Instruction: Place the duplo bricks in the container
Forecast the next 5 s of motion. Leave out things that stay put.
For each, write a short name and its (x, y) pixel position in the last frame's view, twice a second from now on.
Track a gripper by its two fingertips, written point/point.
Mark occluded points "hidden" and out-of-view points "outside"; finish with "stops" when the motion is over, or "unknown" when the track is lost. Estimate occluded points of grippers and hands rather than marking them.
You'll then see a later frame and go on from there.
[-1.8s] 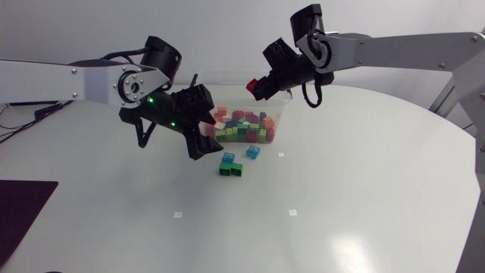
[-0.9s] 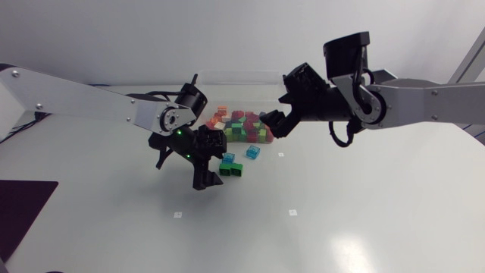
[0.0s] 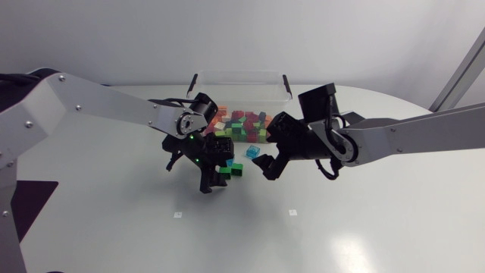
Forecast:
green duplo brick: (225, 173) (225, 179) (213, 164) (208, 151) (207, 116) (216, 89) (223, 97) (226, 117) (225, 121) stops
green duplo brick: (236, 170) (236, 170) (236, 170) (236, 170) (236, 172) (245, 162) (255, 139) (264, 112) (265, 84) (262, 92) (258, 122)
robot's left gripper: (226, 171)/(225, 190) (225, 179)/(224, 187) (213, 165)/(213, 172) (206, 152)/(206, 160) (206, 123)/(206, 131) (215, 88)/(218, 94) (218, 78)/(222, 82) (207, 81)/(224, 91) (197, 91)/(214, 107) (202, 118)/(215, 138) (212, 129)/(222, 152)
robot's right gripper: (252, 165)/(267, 143) (238, 191)/(249, 168) (235, 183)/(244, 162) (234, 177)/(240, 165) (235, 178)/(237, 172) (247, 174)/(249, 168) (255, 148)/(258, 142) (264, 119)/(268, 115) (264, 87)/(269, 83) (259, 91)/(264, 87) (256, 85)/(270, 78)

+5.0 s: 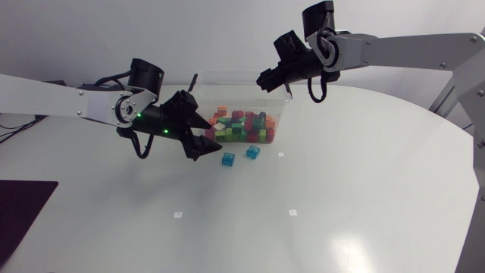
translucent blue duplo brick: (228, 159) (228, 159) (228, 159) (228, 159) (228, 159) (229, 161) (230, 163) (229, 164) (217, 158) (205, 153) (200, 128)
translucent blue duplo brick: (253, 152) (253, 152) (253, 152) (253, 152) (253, 152) (253, 152) (253, 152) (253, 153) (253, 154) (252, 155) (260, 145)
robot's left gripper: (212, 129)/(222, 152) (222, 146)/(227, 171) (226, 157)/(231, 181) (226, 154)/(231, 177) (227, 151)/(233, 173) (228, 154)/(233, 174) (231, 166)/(233, 174) (224, 166)/(226, 173) (211, 162)/(213, 170) (202, 156)/(204, 164) (194, 129)/(198, 137)
robot's right gripper: (256, 85)/(270, 78) (264, 84)/(284, 74) (283, 100)/(304, 90) (291, 119)/(310, 108) (289, 133)/(307, 122) (275, 148)/(292, 135) (262, 168)/(277, 154) (253, 166)/(267, 153) (248, 161)/(259, 150) (250, 162)/(255, 157) (257, 150)/(263, 144)

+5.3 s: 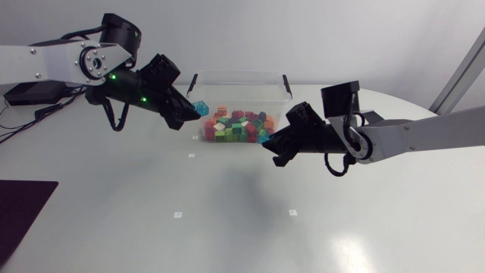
translucent blue duplo brick: (200, 108) (206, 89) (215, 80) (222, 83) (227, 123) (227, 123) (227, 123) (222, 125) stops
translucent blue duplo brick: (264, 140) (266, 104) (266, 83) (262, 77) (258, 75) (250, 76) (242, 78) (232, 108) (230, 116) stops
robot's left gripper: (195, 112)/(200, 120) (200, 93)/(206, 99) (209, 82)/(214, 87) (217, 79)/(223, 85) (212, 74)/(229, 87) (199, 58)/(218, 73) (173, 53)/(196, 72) (140, 57)/(167, 78) (108, 64)/(142, 86) (81, 76)/(122, 97) (63, 89)/(108, 109)
robot's right gripper: (263, 147)/(269, 141) (262, 114)/(270, 109) (263, 87)/(271, 82) (258, 86)/(266, 82) (256, 83)/(264, 79) (248, 81)/(256, 78) (242, 87)/(249, 84) (236, 91)/(256, 82) (271, 68)/(298, 57) (313, 73)/(346, 61) (352, 88)/(390, 77)

